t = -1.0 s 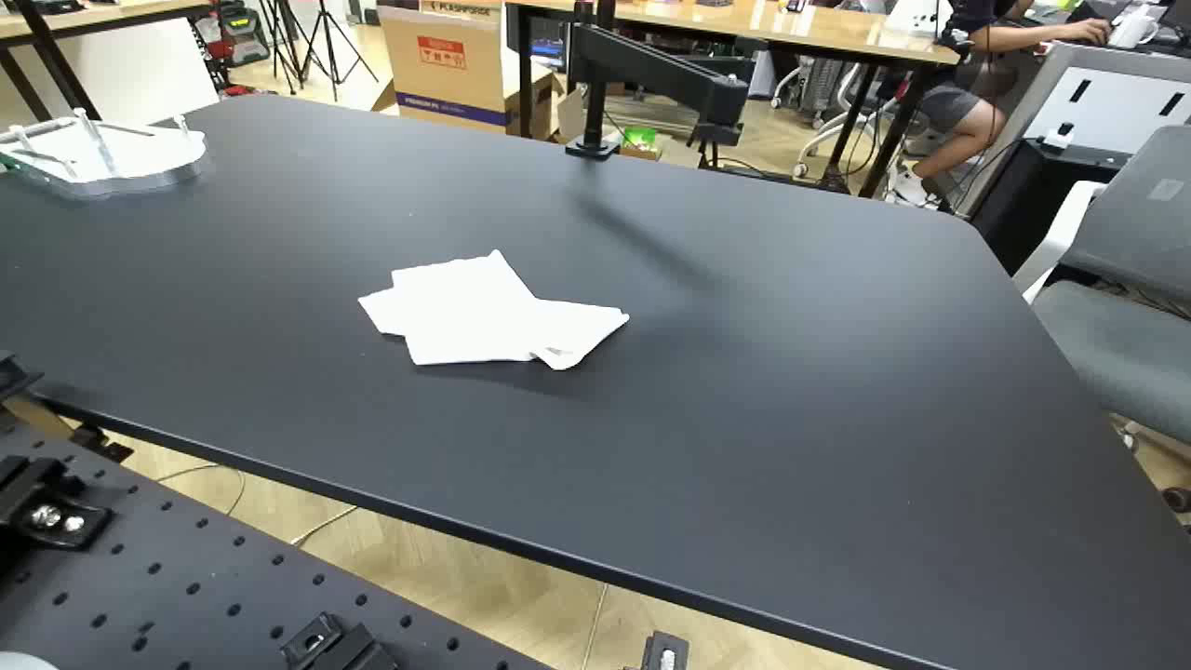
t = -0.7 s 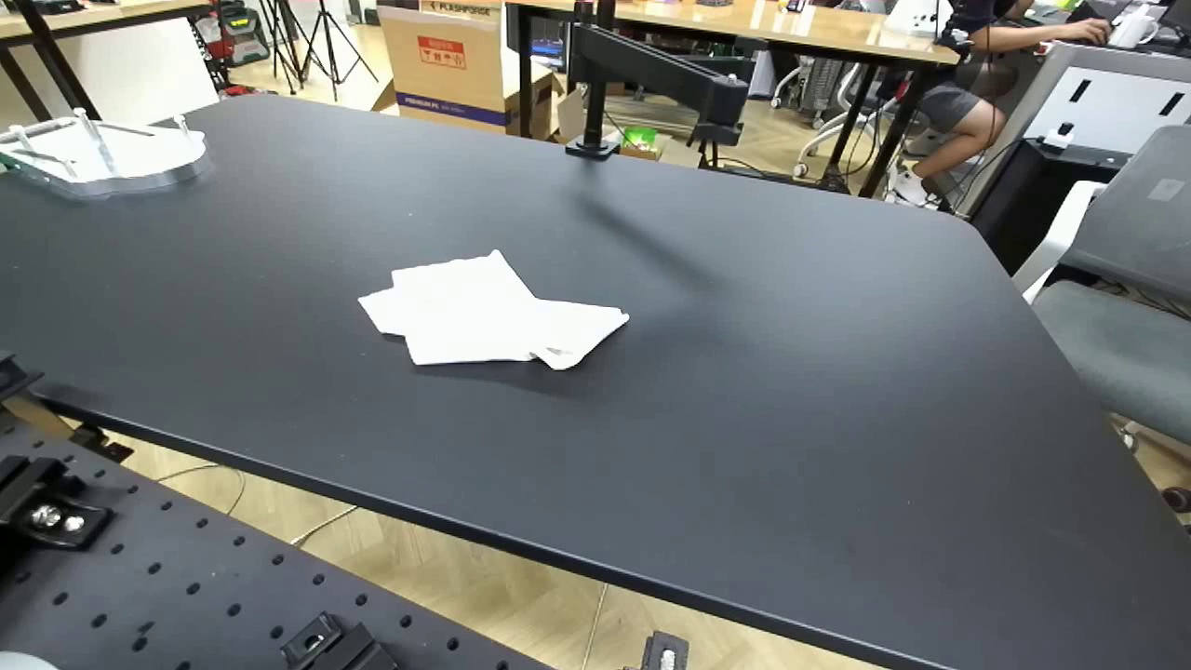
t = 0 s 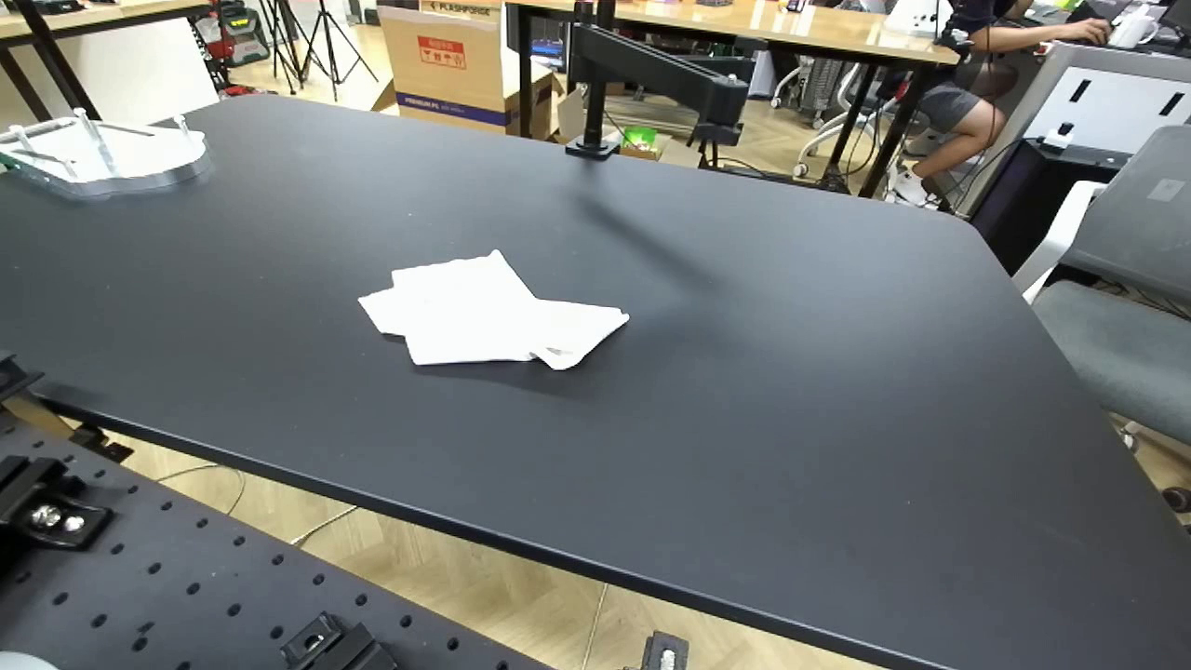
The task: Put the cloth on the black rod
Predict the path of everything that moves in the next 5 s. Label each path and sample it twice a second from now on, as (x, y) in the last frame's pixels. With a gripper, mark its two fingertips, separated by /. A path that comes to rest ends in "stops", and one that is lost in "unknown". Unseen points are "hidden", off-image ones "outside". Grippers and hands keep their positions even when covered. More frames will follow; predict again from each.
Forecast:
white patterned cloth: (486, 314) (486, 314) (486, 314) (486, 314) (486, 314) (486, 314) (487, 309) (490, 296) (493, 283) (503, 164) (506, 0)
gripper: outside outside (488, 142)/(400, 137) (488, 142)/(401, 136) (517, 247)/(442, 223) (532, 319)/(485, 275) (506, 368)/(479, 320) (496, 347)/(488, 324) (486, 275)/(483, 271) (511, 118)/(507, 115) outside

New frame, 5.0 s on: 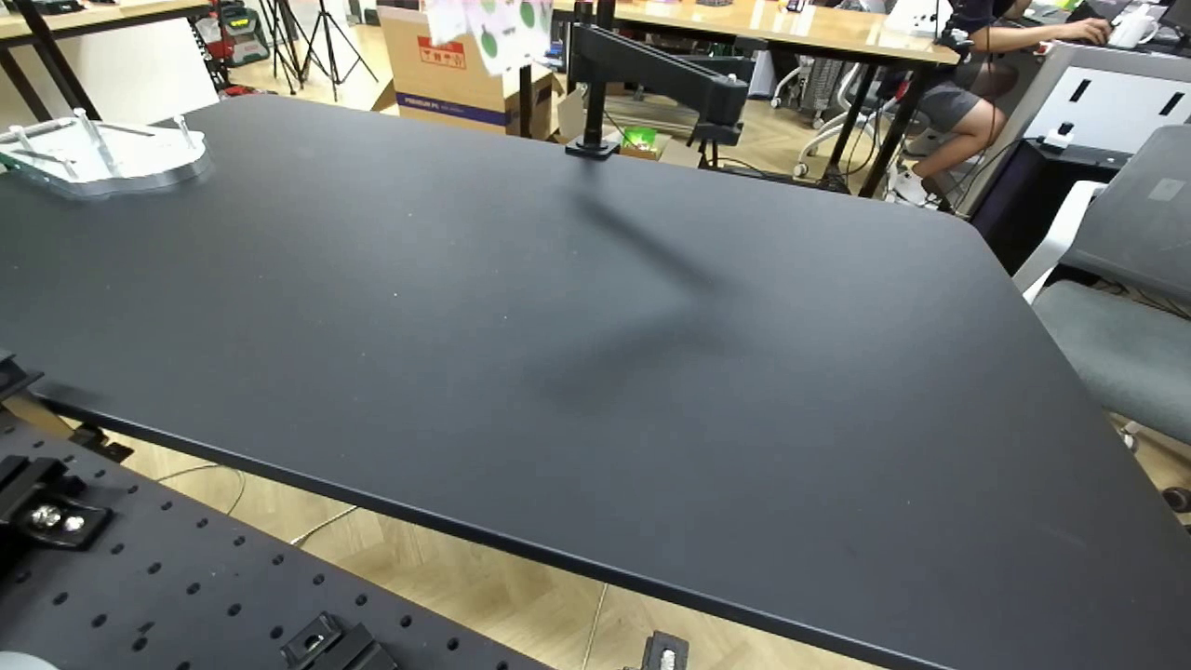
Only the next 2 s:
white patterned cloth: (506, 0) (598, 1) (632, 25) (656, 56) (666, 80)
gripper: outside outside outside (667, 9)/(661, 7) (696, 50)/(678, 38)

